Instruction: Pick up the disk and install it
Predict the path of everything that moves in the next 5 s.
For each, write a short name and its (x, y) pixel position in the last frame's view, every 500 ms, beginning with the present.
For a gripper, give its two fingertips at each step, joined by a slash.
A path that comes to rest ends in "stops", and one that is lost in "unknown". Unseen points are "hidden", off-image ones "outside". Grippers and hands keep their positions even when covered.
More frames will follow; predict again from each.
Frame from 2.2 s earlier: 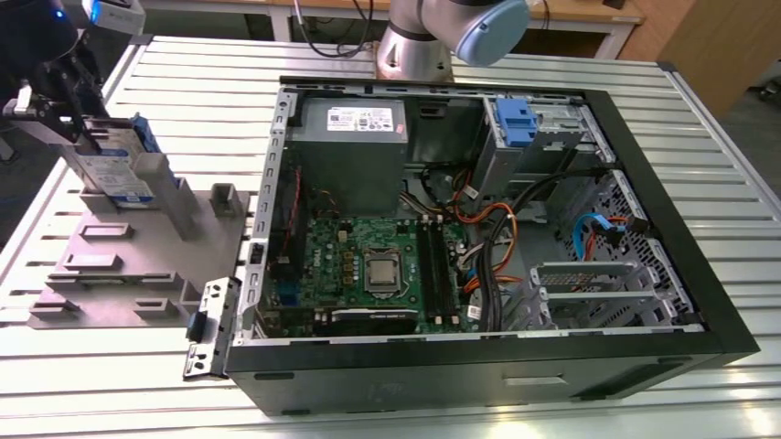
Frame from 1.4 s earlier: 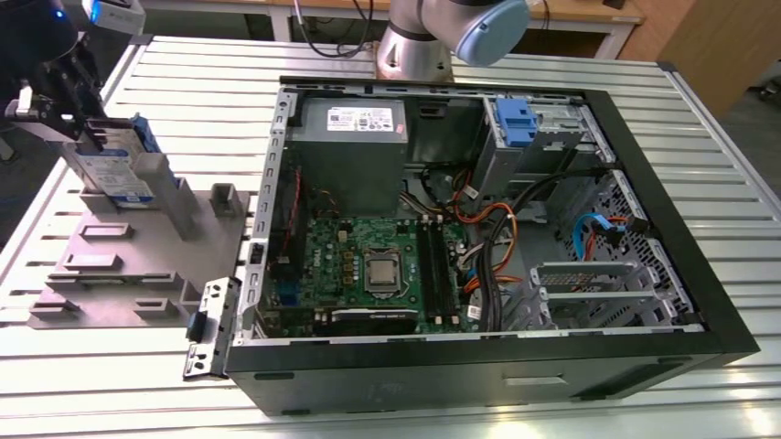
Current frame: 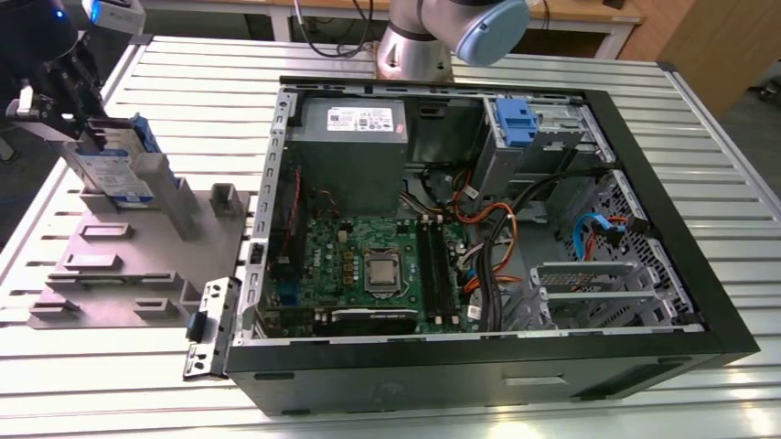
hard disk in blue caddy: (122, 165) (122, 165) (122, 165) (122, 165) (122, 165) (122, 165) (122, 165) (120, 162) (118, 158) (116, 154) (114, 150)

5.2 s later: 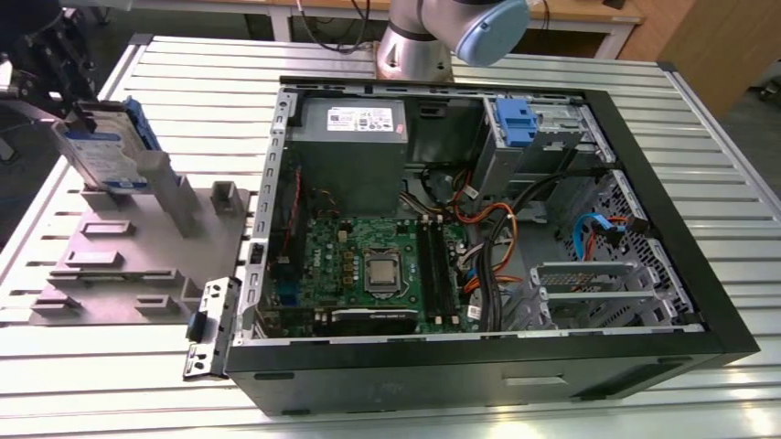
hard disk in blue caddy: (113, 149) (110, 145) (107, 140) (102, 133) (97, 126) (93, 119) (84, 104) (76, 88) (68, 73) (60, 57) (50, 43)
gripper: (99, 134)/(91, 150) (95, 128)/(87, 144) (95, 128)/(86, 144) (95, 128)/(87, 144) (89, 119)/(81, 136) (79, 103)/(70, 120) (67, 86)/(57, 103) (55, 67)/(45, 84) (43, 49)/(32, 66) (29, 27)/(16, 43) (15, 6)/(2, 23)

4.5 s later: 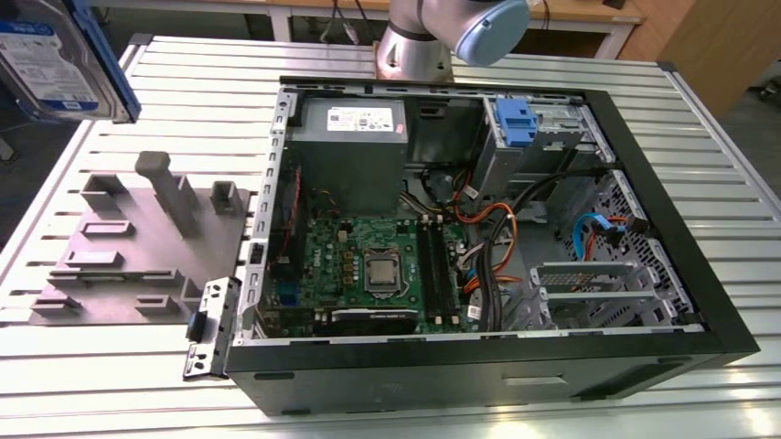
hard disk in blue caddy: (60, 57) (50, 43) (44, 35) (45, 32) (49, 32) (64, 32) (79, 32) (94, 33) (100, 32) stops
gripper: (29, 27)/(16, 43) (15, 6)/(2, 23) outside outside outside/(1, 9) outside/(19, 9) outside/(37, 9) outside/(55, 9) outside/(67, 10) outside/(66, 7) outside

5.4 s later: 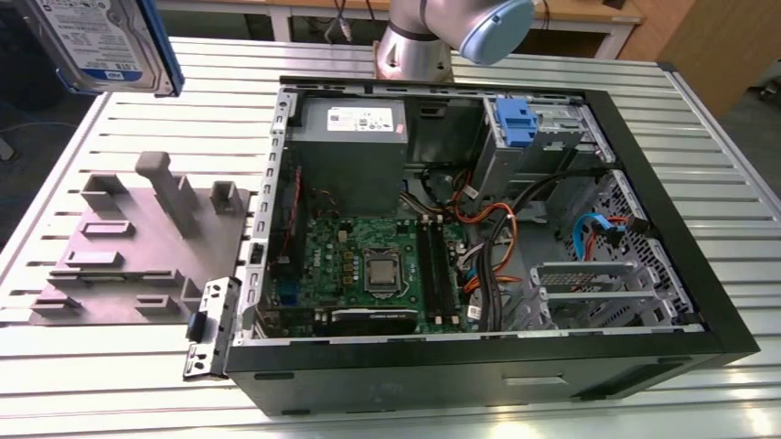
hard disk in blue caddy: (103, 26) (107, 26) (111, 26) (130, 26) (149, 27) (168, 28) (196, 29) (224, 29) (247, 30) (265, 30) (283, 30)

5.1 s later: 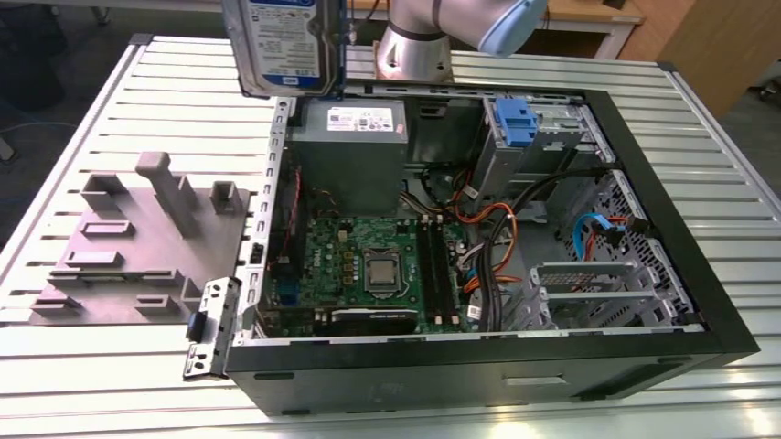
hard disk in blue caddy: (287, 30) (306, 31) (325, 32) (344, 32) (362, 33) (380, 33) (397, 34) (414, 34) (431, 34) (442, 34) (444, 34)
gripper: outside outside outside/(315, 0) outside/(336, 0) outside/(357, 1) outside/(377, 1) outside/(395, 1) outside/(414, 1) outside/(430, 1) outside/(443, 2) outside/(444, 2)

